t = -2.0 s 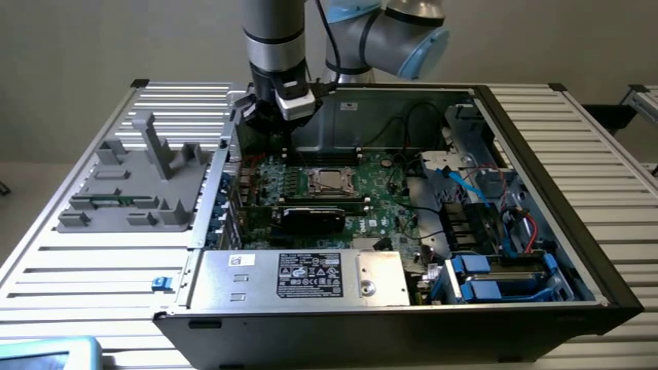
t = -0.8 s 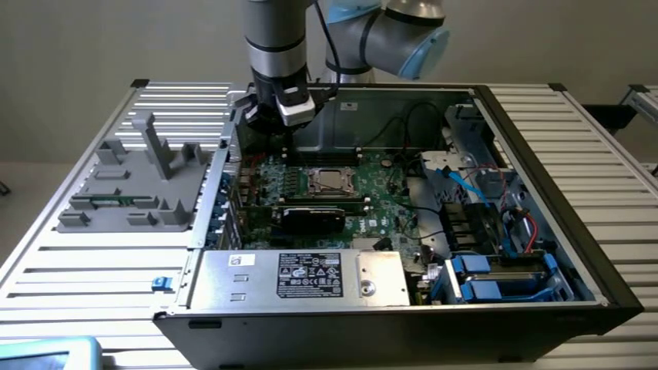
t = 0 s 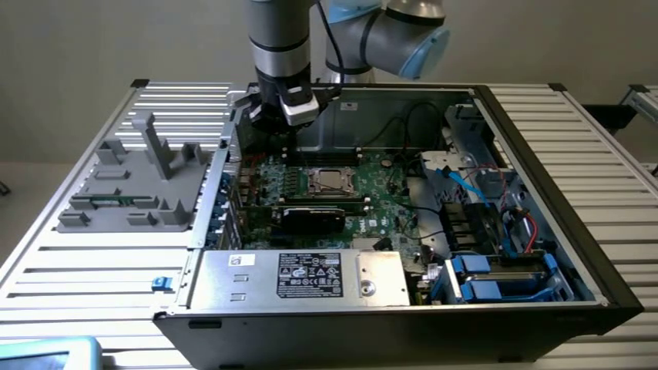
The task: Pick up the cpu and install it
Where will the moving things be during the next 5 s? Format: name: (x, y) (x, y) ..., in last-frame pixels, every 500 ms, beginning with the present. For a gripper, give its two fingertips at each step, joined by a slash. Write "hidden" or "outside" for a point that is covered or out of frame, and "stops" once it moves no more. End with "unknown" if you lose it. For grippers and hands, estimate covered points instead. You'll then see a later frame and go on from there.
thin metal CPU socket lever: (301, 157) (305, 156) (308, 155) (314, 155) (320, 155) stops
gripper: (292, 142)/(292, 142) (296, 141)/(297, 141) (301, 141)/(302, 141) (304, 141)/(305, 141) (305, 141)/(306, 141) (305, 141)/(306, 141) (305, 141)/(306, 141) (306, 141)/(306, 141) (307, 142)/(308, 142) stops

